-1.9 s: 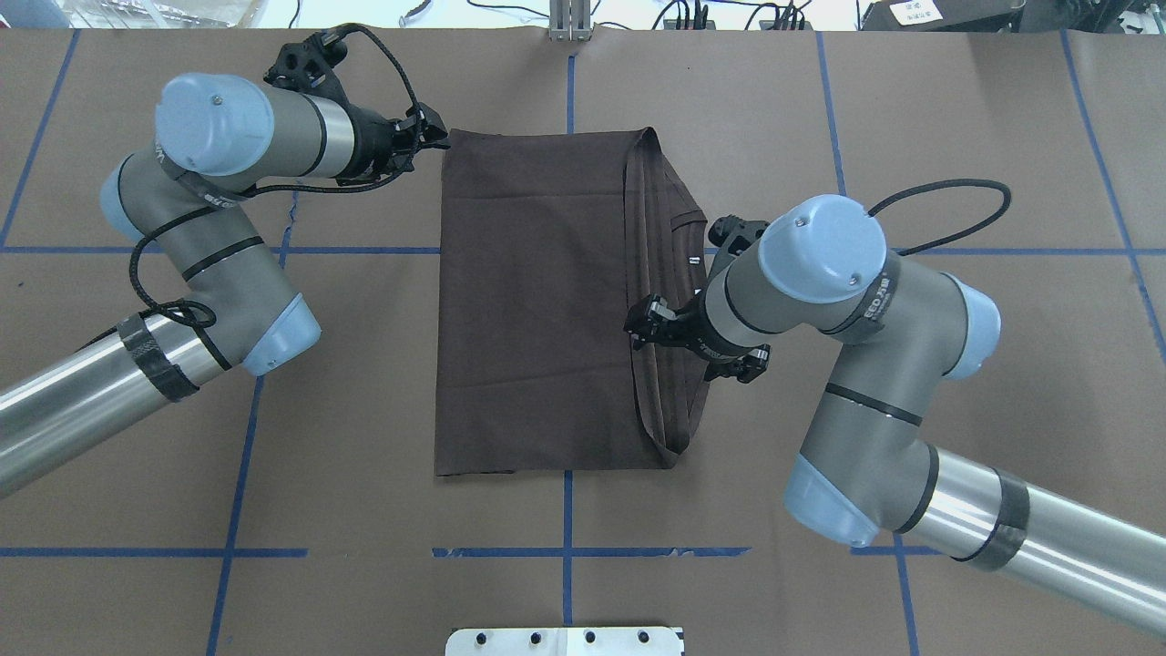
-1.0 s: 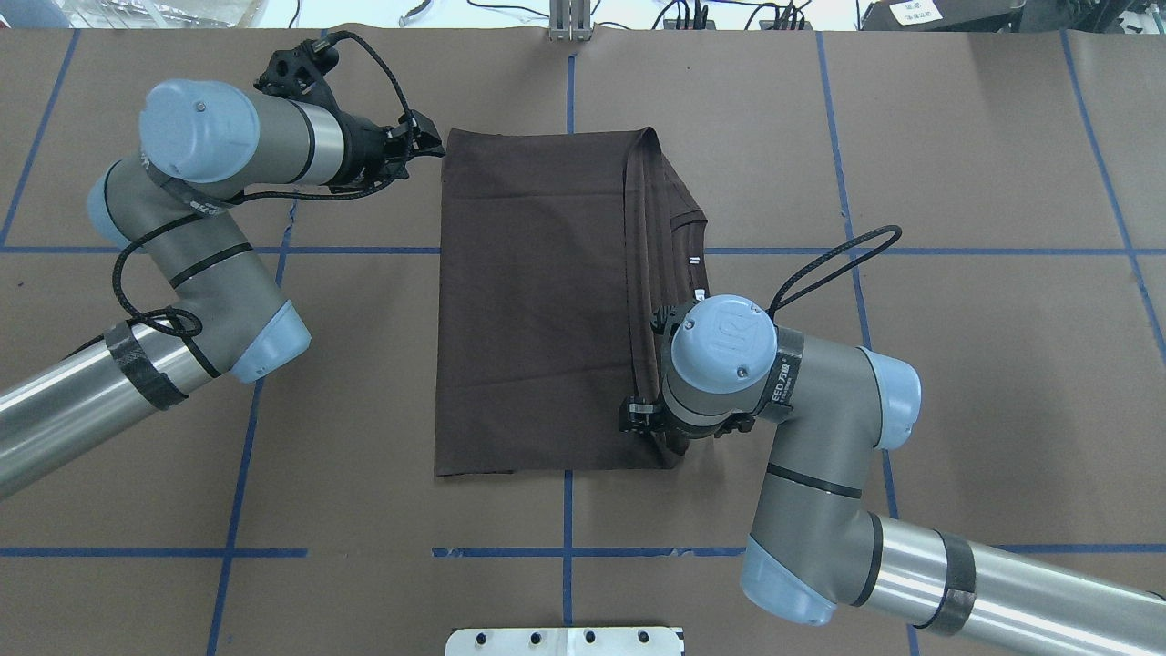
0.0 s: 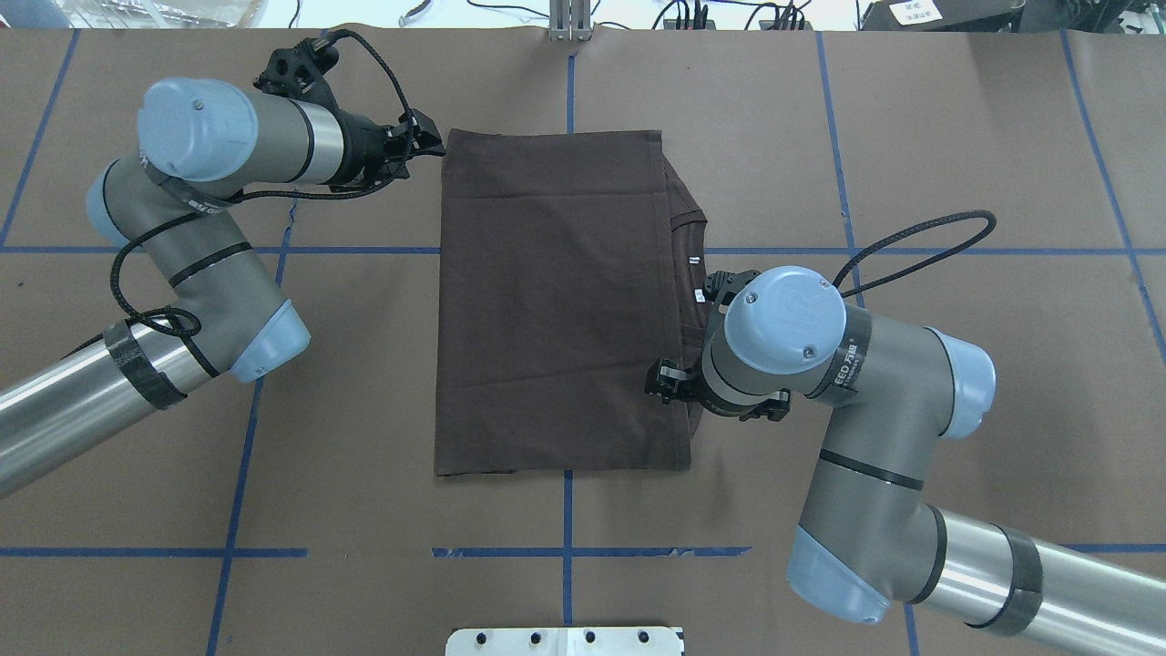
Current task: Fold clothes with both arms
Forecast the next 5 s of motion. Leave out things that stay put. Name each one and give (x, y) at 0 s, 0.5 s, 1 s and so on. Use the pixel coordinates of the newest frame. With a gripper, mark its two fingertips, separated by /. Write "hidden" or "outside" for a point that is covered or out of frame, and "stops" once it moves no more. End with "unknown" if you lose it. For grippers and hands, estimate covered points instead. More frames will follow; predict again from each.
robot's left gripper: (407, 169)/(441, 148) (407, 169)/(440, 148) (408, 168)/(442, 147) (408, 167)/(442, 146) (409, 167)/(443, 145) (411, 166)/(445, 144) (426, 220)/(457, 193) (437, 391)/(469, 364) (447, 468)/(480, 440) (445, 492)/(477, 467) (465, 484)/(466, 483)
robot's right gripper: (670, 399)/(738, 414) (635, 389)/(677, 420) (641, 395)/(683, 429) (642, 405)/(686, 440) (645, 413)/(680, 442) (660, 431)/(661, 432) (665, 432)/(667, 433) stops

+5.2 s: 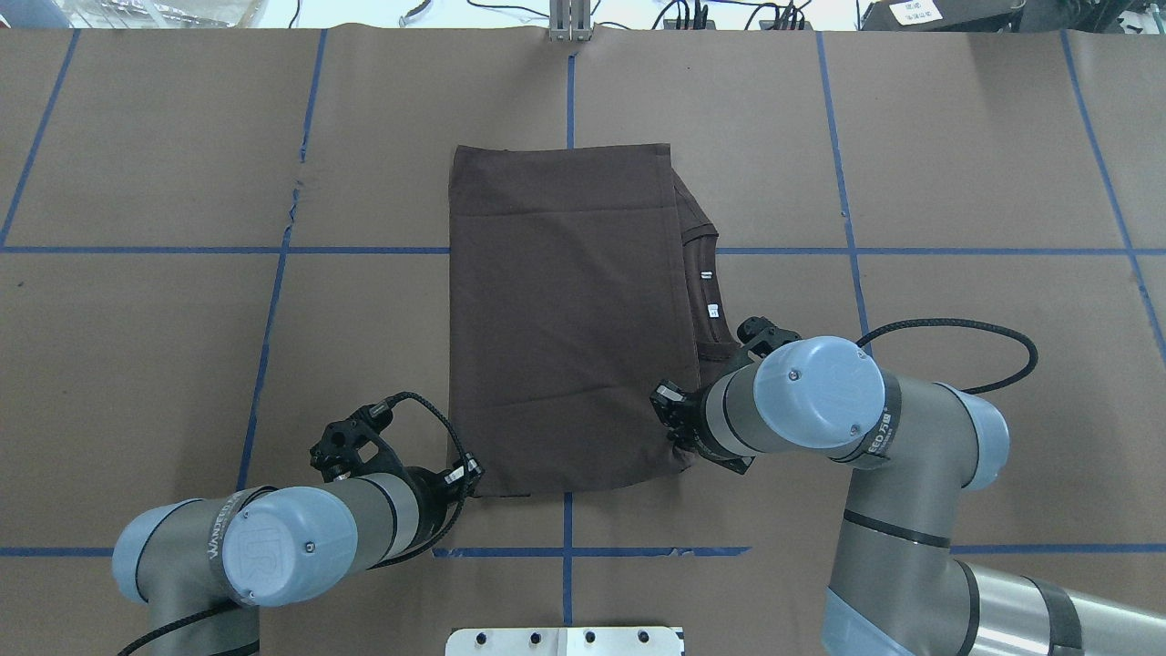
dark brown T-shirt: (579, 319) (596, 334) (613, 349) (621, 319) (623, 304) stops
robot's left gripper: (467, 485)/(468, 485) (470, 492)/(471, 491) (477, 459)/(478, 458) (503, 334)/(505, 333) (500, 246)/(501, 246) (474, 155)/(502, 143) (439, 172)/(500, 144) (450, 188)/(476, 175) (460, 190)/(460, 190) stops
robot's right gripper: (675, 436)/(677, 437) (697, 486)/(699, 488) (708, 462)/(709, 464) (706, 344)/(707, 346) (706, 262)/(707, 264) (681, 159)/(714, 190) (682, 144)/(728, 188) (635, 242)/(649, 253) (621, 271)/(621, 271) (639, 265)/(639, 265) (658, 221)/(658, 221)

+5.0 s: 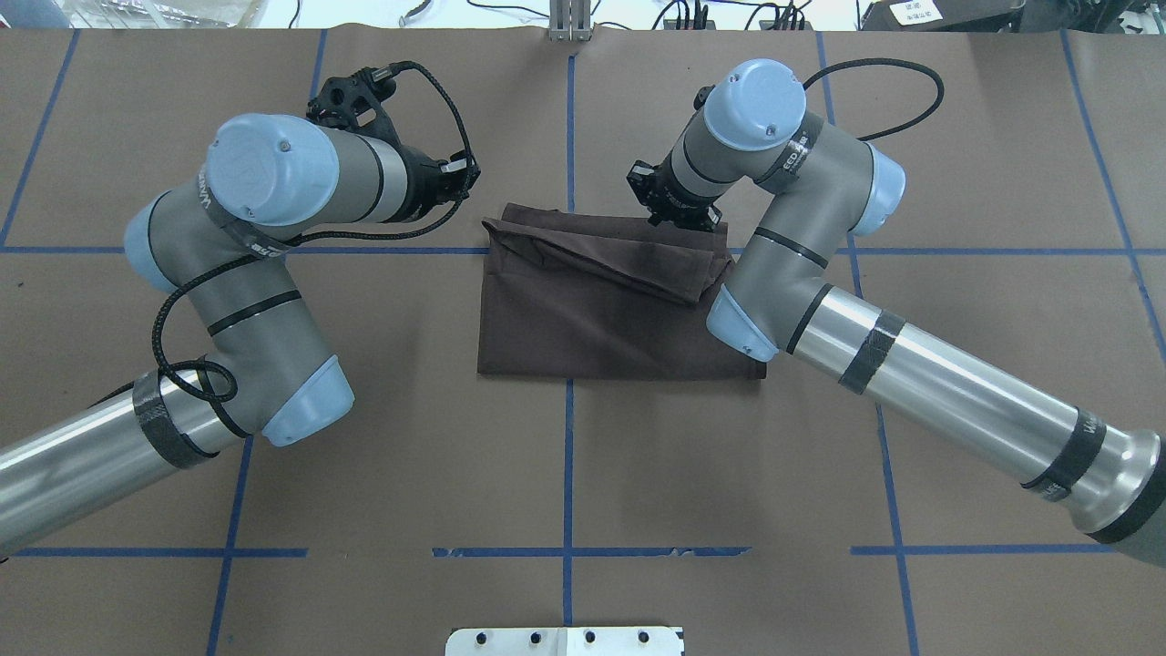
robot's left gripper: (462, 190)/(462, 190) (461, 191)/(462, 190) (462, 190)/(463, 190) (460, 191)/(460, 191) (456, 191)/(456, 191) (489, 214)/(489, 214) (540, 239)/(541, 239) (540, 219)/(540, 219) (489, 139)/(490, 139) (361, 111)/(361, 111) (100, 101)/(100, 101)
robot's right gripper: (653, 224)/(653, 224) (602, 285)/(602, 285) (596, 301)/(596, 301) (624, 256)/(624, 256) (665, 164)/(665, 164) (705, 117)/(705, 117) (767, 112)/(767, 112) (772, 115)/(772, 115) (785, 118)/(785, 118) (897, 97)/(897, 97) (1089, 99)/(1089, 99)

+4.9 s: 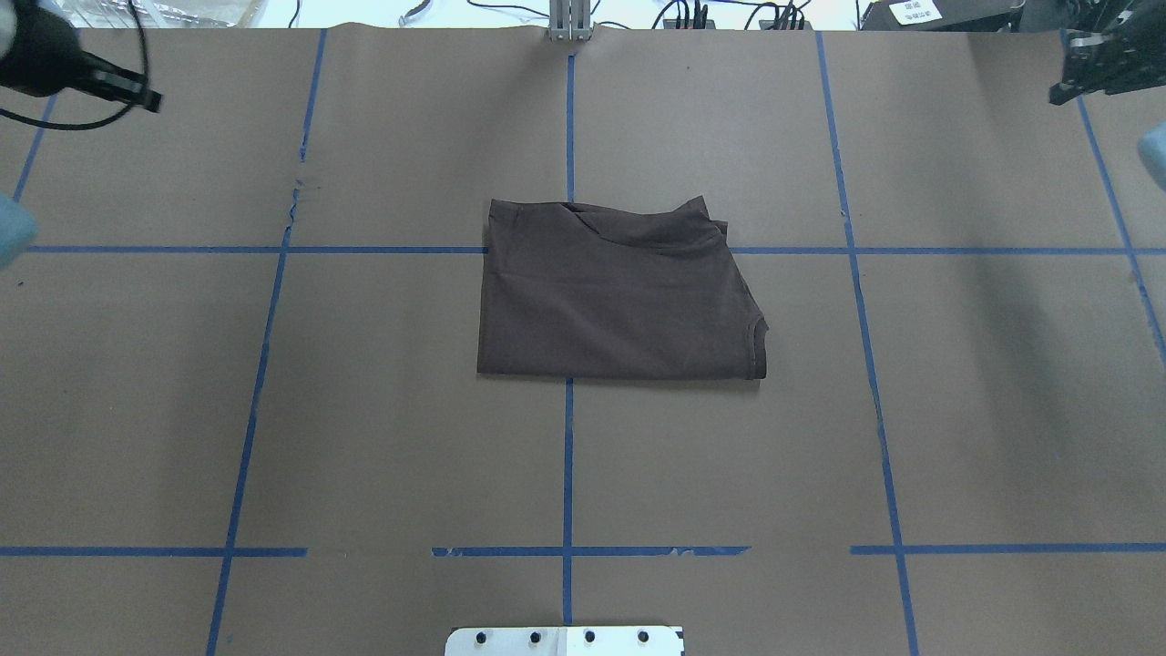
robot's left gripper: (159, 103)/(159, 103) outside outside outside outside outside outside outside stops
robot's right gripper: (1053, 98)/(1053, 98) outside outside outside outside outside outside outside stops

